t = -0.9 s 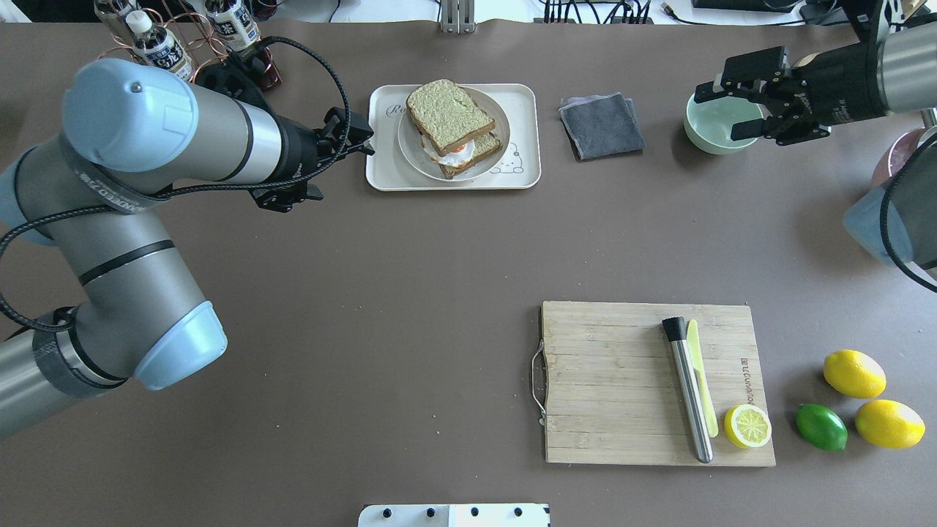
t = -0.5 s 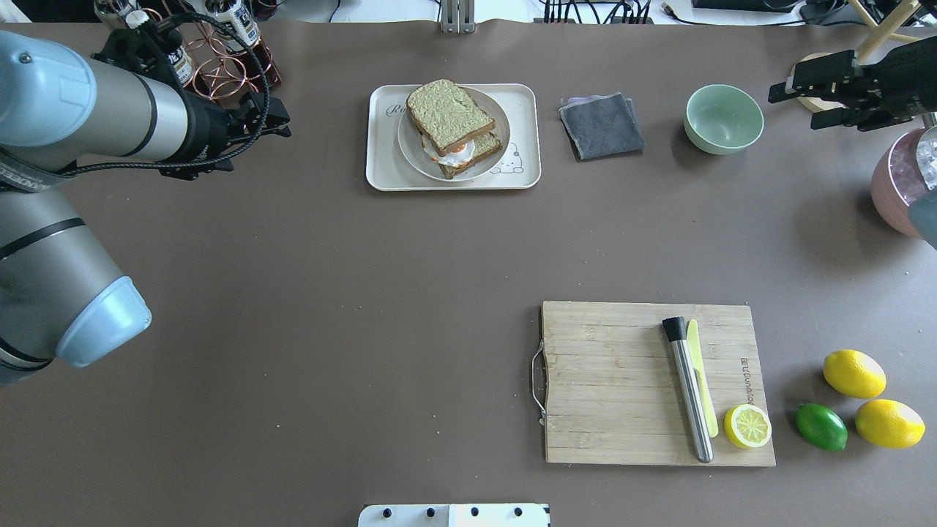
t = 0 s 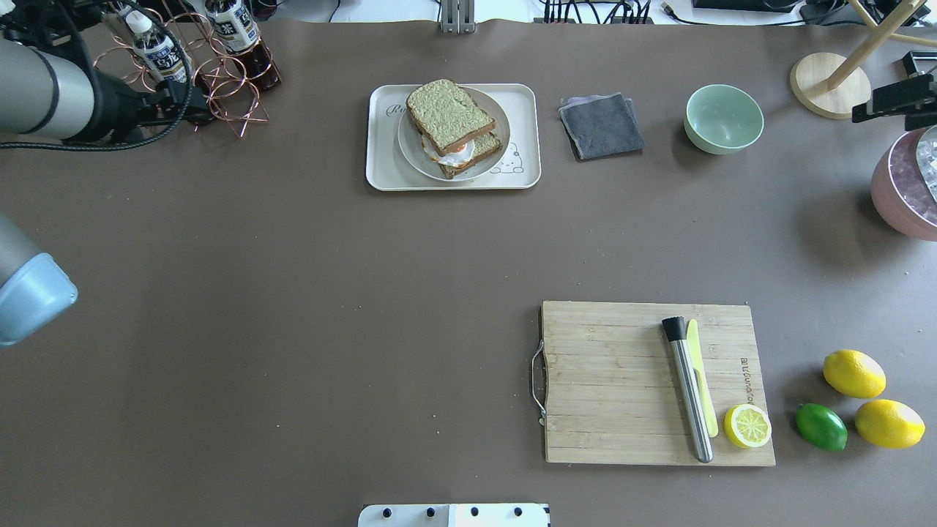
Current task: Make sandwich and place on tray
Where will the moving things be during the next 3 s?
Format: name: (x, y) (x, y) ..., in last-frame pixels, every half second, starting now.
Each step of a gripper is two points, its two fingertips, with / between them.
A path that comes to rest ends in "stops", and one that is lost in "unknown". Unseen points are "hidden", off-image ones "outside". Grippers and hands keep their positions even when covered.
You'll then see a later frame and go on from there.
robot's left gripper: (93, 133)/(158, 116) outside outside outside outside outside outside
robot's right gripper: (858, 117)/(906, 123) outside outside outside outside outside outside

